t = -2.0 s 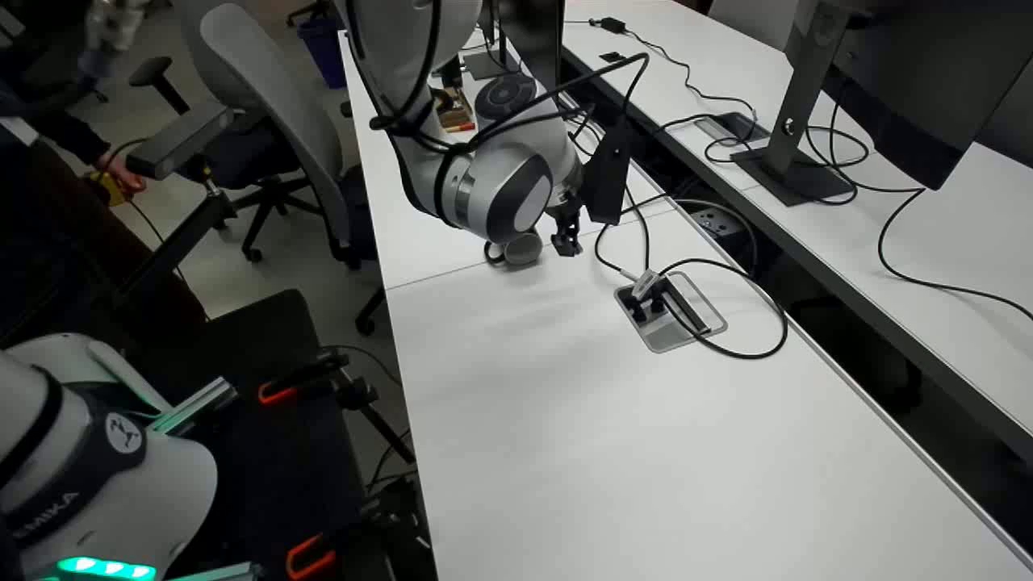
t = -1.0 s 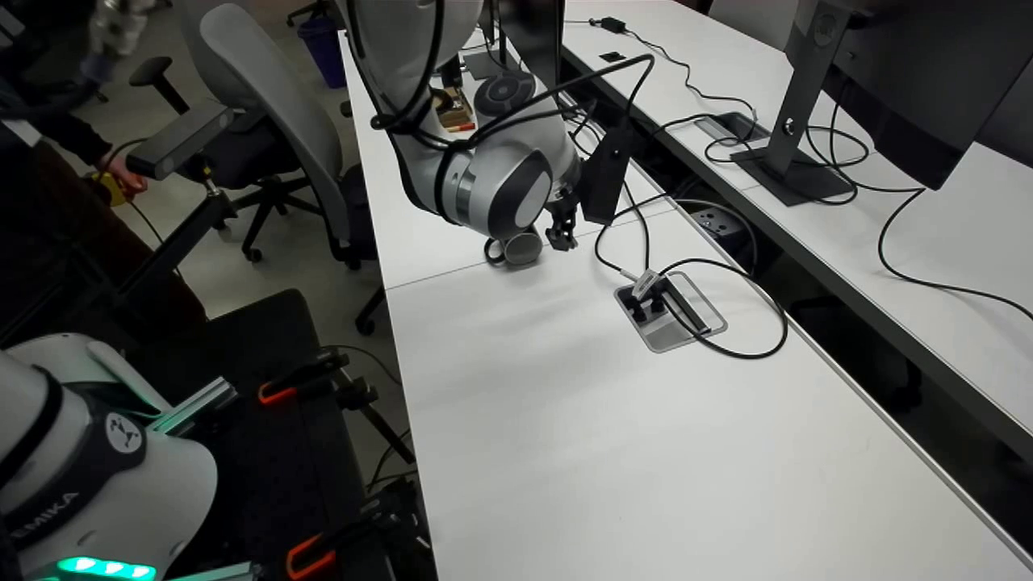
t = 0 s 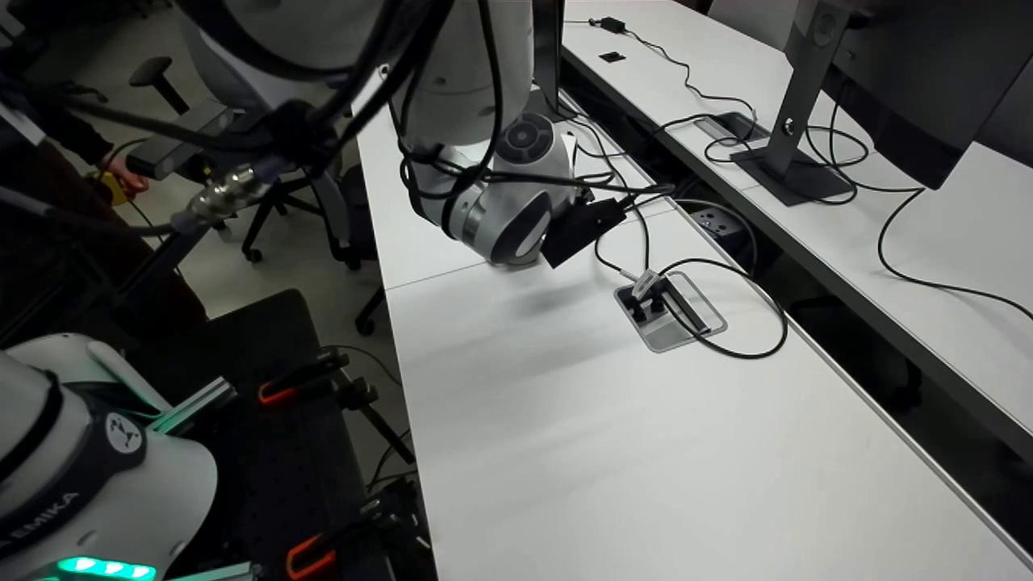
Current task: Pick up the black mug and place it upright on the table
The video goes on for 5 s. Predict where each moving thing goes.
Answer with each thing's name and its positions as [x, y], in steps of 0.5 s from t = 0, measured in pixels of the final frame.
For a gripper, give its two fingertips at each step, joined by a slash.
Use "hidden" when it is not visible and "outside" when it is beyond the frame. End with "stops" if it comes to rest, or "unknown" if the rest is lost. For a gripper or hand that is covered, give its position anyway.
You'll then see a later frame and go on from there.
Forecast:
gripper: [579, 213]/[542, 239] [577, 213]/[540, 238] [569, 201]/[528, 220] [570, 201]/[526, 211] [564, 175]/[518, 184] [553, 163]/[507, 163] [550, 200]/[508, 185] [544, 232]/[508, 207] [539, 234]/[504, 207] [535, 239]/[503, 210] [527, 247]/[497, 216]

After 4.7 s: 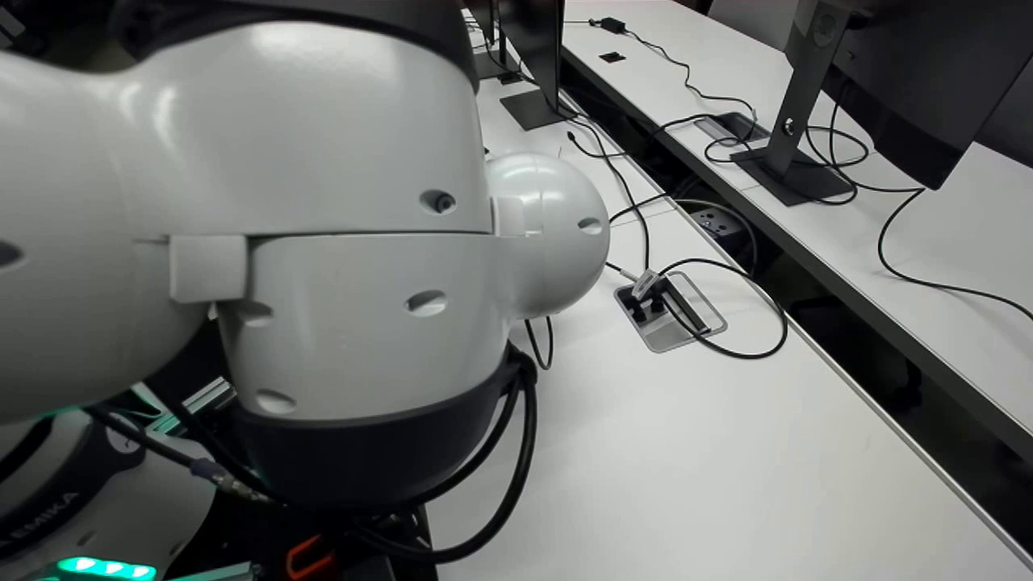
gripper: [532, 242]/[500, 212] [525, 244]/[495, 213] [518, 215]/[486, 183] [530, 230]/[500, 197] [539, 240]/[512, 206] [543, 242]/[519, 206] [532, 263]/[511, 228] [523, 264]/[501, 230] [528, 262]/[505, 228] [533, 260]/[510, 226] [533, 246]/[516, 223]

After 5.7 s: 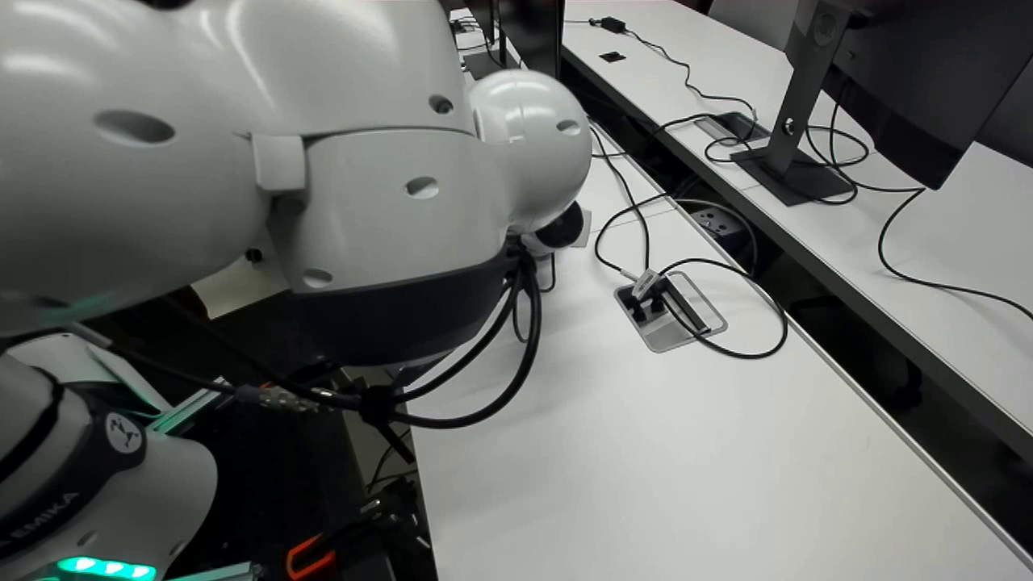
black mug: [554, 221] [550, 227] [547, 232] [549, 241] [548, 251] [546, 268] [541, 283] [539, 297] stops
gripper: [527, 229]/[522, 223] [533, 224]/[529, 220] [532, 229]/[527, 224] [536, 234]/[532, 230] [538, 240]/[533, 237] [533, 255]/[528, 251] [528, 271]/[523, 268] [529, 279]/[524, 276] [532, 283]/[527, 280] [542, 277]/[522, 266] [554, 266]/[520, 246]

